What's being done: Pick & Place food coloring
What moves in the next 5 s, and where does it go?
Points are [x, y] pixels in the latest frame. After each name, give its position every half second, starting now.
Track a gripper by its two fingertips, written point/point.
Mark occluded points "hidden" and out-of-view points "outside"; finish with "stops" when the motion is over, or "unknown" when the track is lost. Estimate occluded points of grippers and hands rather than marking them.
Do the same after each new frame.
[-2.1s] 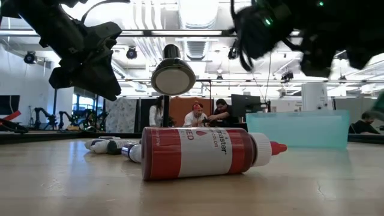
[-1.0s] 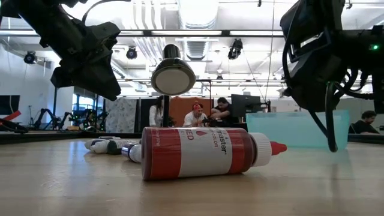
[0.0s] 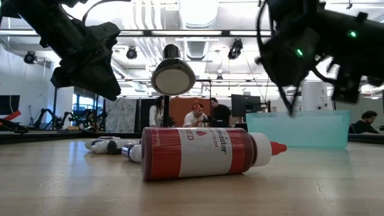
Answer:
orange bottle with red tip: hidden hidden hidden hidden hidden hidden hidden hidden hidden [245, 120] [298, 107]
robot's right gripper: outside [330, 97]/[305, 103] [271, 99]/[253, 99] [254, 101]/[243, 101] [231, 123]/[218, 120] [225, 139]/[212, 134] [219, 150]/[208, 143] [214, 148]/[203, 142] [209, 145]/[204, 142] [268, 126]/[264, 126] [381, 70]/[380, 75]

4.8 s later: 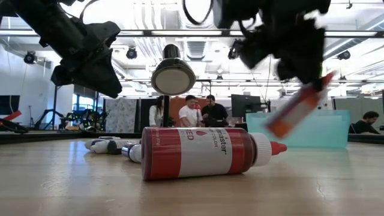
large red food coloring bottle: [210, 153] [210, 153] [210, 153] [210, 153] [210, 153] [210, 153] [208, 153] [214, 152] [232, 151] stops
robot's right gripper: [325, 89]/[323, 94] outside outside [371, 91]/[369, 95] [291, 66]/[274, 81] [244, 73]/[220, 85] [270, 119]/[241, 131] [254, 129]/[232, 134] [258, 118]/[244, 128] [274, 120]/[258, 128] [255, 119]/[251, 125]

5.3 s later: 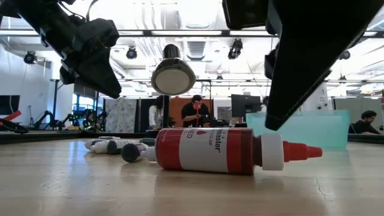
large red food coloring bottle: [232, 151] [232, 151] [232, 151] [232, 151] [232, 150] [232, 150] [309, 118] [368, 85] [381, 109] hidden hidden
robot's left gripper: [118, 96]/[121, 93] [117, 97]/[118, 95] [118, 97]/[118, 95] [120, 96]/[121, 95] [122, 94]/[123, 94] stops
robot's right gripper: [272, 114]/[270, 125] [290, 113]/[288, 128] [292, 112]/[289, 128] [276, 135]/[269, 139] [268, 167]/[264, 166] [262, 168]/[262, 167] [344, 93]/[350, 103] outside outside outside outside

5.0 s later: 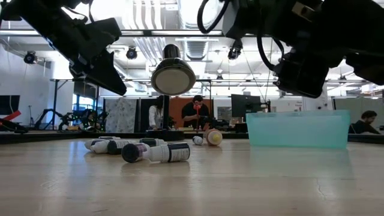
large red food coloring bottle: hidden [377, 106] [365, 108] stops
robot's left gripper: [124, 93]/[126, 92] [124, 93]/[126, 92] [124, 93]/[126, 92] [125, 92]/[127, 92] [122, 95]/[124, 94] [114, 107]/[116, 106] [110, 111]/[112, 110] stops
robot's right gripper: outside outside outside [209, 49]/[219, 56] [203, 69]/[211, 75] [198, 92]/[208, 97] [201, 123]/[219, 130] [207, 135]/[224, 139] [203, 134]/[219, 137] [204, 137]/[220, 139] [206, 138]/[222, 140]

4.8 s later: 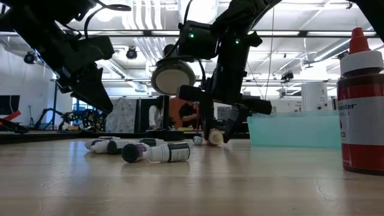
yellow food coloring bottle: [214, 137] [209, 136] [222, 115] [311, 101] [344, 107] [332, 112] [313, 113] [303, 113] stops
small white-capped bottle: [197, 140] [197, 140] [187, 140] stops
robot's right gripper: [207, 141]/[223, 143] [209, 138]/[217, 139] [229, 104]/[238, 107] [327, 53]/[338, 58] [359, 71]/[371, 75] [343, 84]/[360, 89] [314, 91]/[330, 96] [283, 102]/[299, 108] [238, 84]/[246, 91] [257, 34]/[251, 34] outside/[325, 6]

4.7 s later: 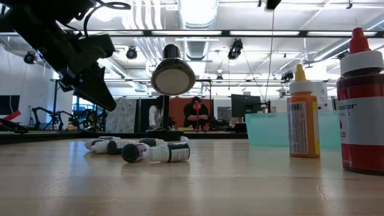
orange bottle with red tip: hidden hidden hidden hidden hidden hidden hidden hidden [318, 82] [319, 101] hidden
robot's left gripper: [113, 108]/[115, 108] [114, 108]/[116, 107] [114, 108]/[116, 108] [114, 108]/[116, 108] [114, 108]/[116, 107] [114, 108]/[116, 107] [114, 108]/[116, 107] [114, 108]/[116, 107] [114, 108]/[116, 107] [113, 111]/[116, 109] [130, 107]/[134, 104]
robot's right gripper: [267, 3]/[270, 11] [376, 18]/outside [377, 32]/outside outside outside outside outside [343, 33]/[356, 33] [307, 72]/[316, 72] [321, 99]/[330, 99] [312, 109]/[320, 109]

